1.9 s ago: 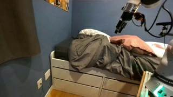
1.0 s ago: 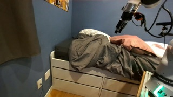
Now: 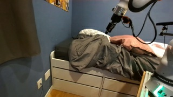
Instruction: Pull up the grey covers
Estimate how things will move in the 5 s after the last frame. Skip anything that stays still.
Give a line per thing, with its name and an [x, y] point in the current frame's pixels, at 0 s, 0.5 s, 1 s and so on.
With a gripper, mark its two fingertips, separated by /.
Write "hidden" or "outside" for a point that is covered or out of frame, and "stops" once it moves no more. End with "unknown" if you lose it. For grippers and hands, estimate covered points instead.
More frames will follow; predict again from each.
gripper: [109, 32]/[106, 34] [100, 35]/[96, 38] [97, 38]/[93, 41] [96, 39]/[91, 41] [87, 43]/[82, 46] [81, 46]/[75, 48] [79, 47]/[73, 49] [79, 48]/[72, 50] [77, 50]/[71, 51] [79, 50]/[76, 51] [78, 50]/[78, 50]

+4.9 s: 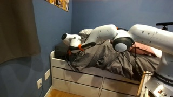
grey bed cover: [108, 56] [107, 56] [107, 56] [107, 56] [106, 55] [106, 55] [106, 55] [105, 55] [105, 55] [103, 56] [102, 57]
gripper: [79, 50]/[78, 50] [70, 47]/[70, 47] [69, 47]/[69, 47] [61, 44]/[61, 44] [56, 35]/[56, 35] [56, 32]/[56, 32] [56, 34]/[56, 34] [55, 29]/[55, 29] [58, 25]/[58, 25] [55, 29]/[55, 28] [49, 42]/[47, 37]

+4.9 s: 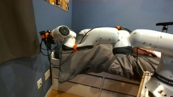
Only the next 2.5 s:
gripper: [50, 41]/[48, 36] [48, 47]/[41, 40] [52, 28]/[44, 22] [52, 11]/[43, 4] outside outside

